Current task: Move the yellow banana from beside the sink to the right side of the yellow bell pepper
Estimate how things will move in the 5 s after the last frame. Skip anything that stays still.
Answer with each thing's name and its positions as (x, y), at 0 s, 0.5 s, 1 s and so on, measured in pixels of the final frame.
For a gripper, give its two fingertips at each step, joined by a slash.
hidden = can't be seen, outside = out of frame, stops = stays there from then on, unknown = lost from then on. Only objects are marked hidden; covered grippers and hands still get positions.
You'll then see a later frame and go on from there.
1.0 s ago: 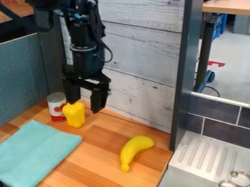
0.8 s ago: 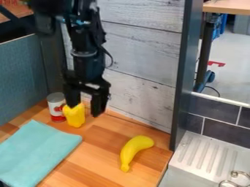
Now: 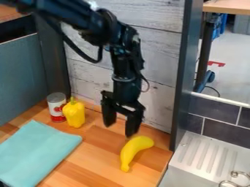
yellow banana: (134, 150) (134, 150) (133, 150) (125, 143) (116, 135) (107, 128) (103, 128) (103, 129) (107, 129) (107, 128) (109, 127)
black robot gripper: (109, 125)/(130, 136) (117, 141)/(138, 151) (123, 152)/(139, 159) (114, 146)/(130, 149) (105, 140)/(122, 139) (97, 134)/(113, 129) (94, 135)/(108, 128) (95, 138)/(107, 130) (97, 137)/(112, 129) (89, 127)/(109, 119) (78, 108)/(101, 101)

